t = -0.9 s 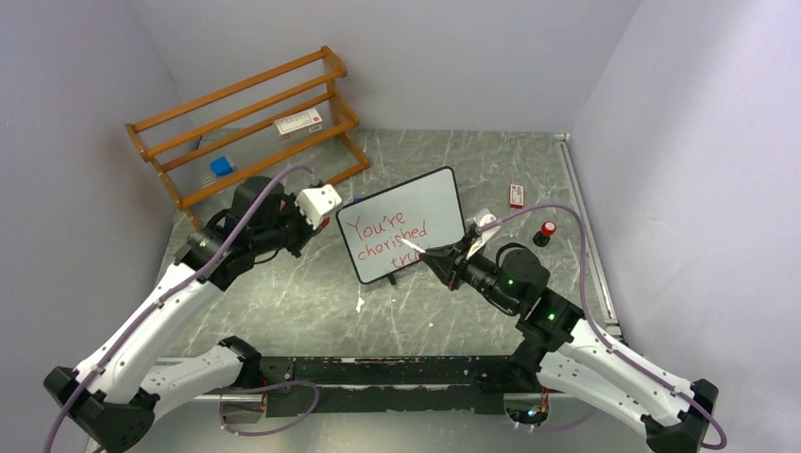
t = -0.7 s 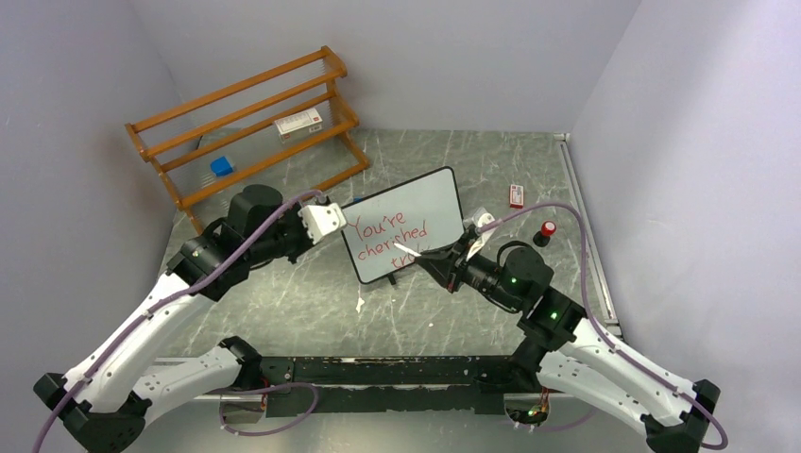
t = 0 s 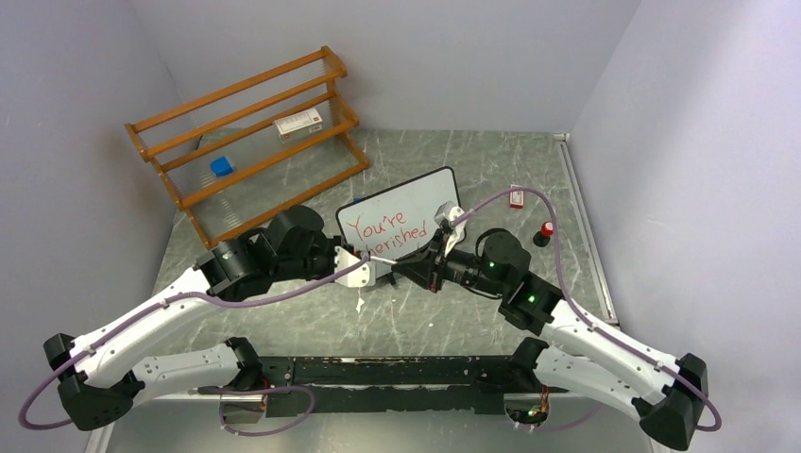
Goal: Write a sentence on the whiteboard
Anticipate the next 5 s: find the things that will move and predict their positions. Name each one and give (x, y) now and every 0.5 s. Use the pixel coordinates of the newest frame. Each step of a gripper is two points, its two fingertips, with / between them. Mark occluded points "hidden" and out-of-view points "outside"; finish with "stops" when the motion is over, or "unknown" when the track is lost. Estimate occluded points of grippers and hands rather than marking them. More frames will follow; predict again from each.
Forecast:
red marker cap: (363, 255) (364, 258) (364, 259) (365, 262) hidden hidden (376, 245) stops
robot's left gripper: (345, 251)/(345, 254) (350, 257)/(350, 260) (351, 256)/(351, 259) (356, 259)/(356, 263) (356, 266)/(355, 270) (354, 220)/(369, 262) (346, 245)/(373, 251) (365, 237)/(378, 233) (368, 237)/(377, 233) (378, 233)/(380, 232) (378, 236)/(379, 235)

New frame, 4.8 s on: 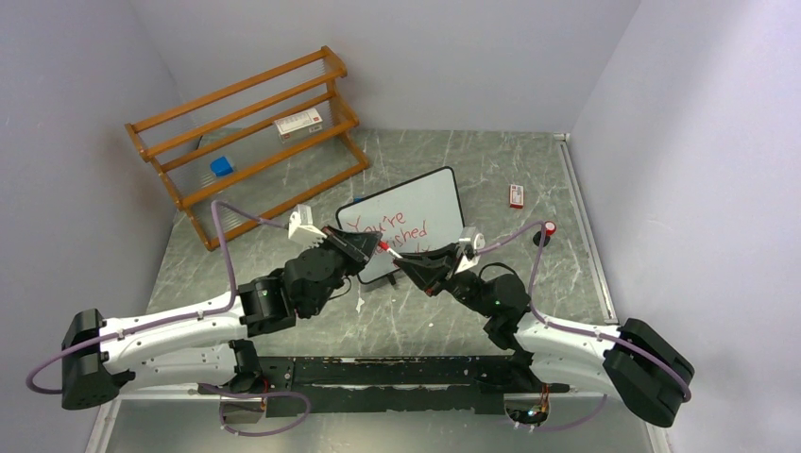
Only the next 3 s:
white marker pen: (403, 259) (400, 255) (405, 252) (414, 292) (418, 312) (421, 320) (421, 320)
red marker cap: (382, 244) (378, 242) (383, 235) (391, 282) (396, 302) (398, 309) (398, 309)
robot's left gripper: (379, 234)/(380, 234) (375, 229)/(375, 228) (353, 232)/(372, 226) (290, 195)/(327, 188) (263, 217)/(303, 218) (247, 224)/(288, 228) (216, 236)/(257, 236)
robot's right gripper: (396, 256)/(397, 253) (392, 249)/(393, 247) (400, 249)/(402, 246) (408, 290)/(410, 288) (413, 314)/(415, 313) (417, 298)/(443, 290) (469, 236)/(506, 239)

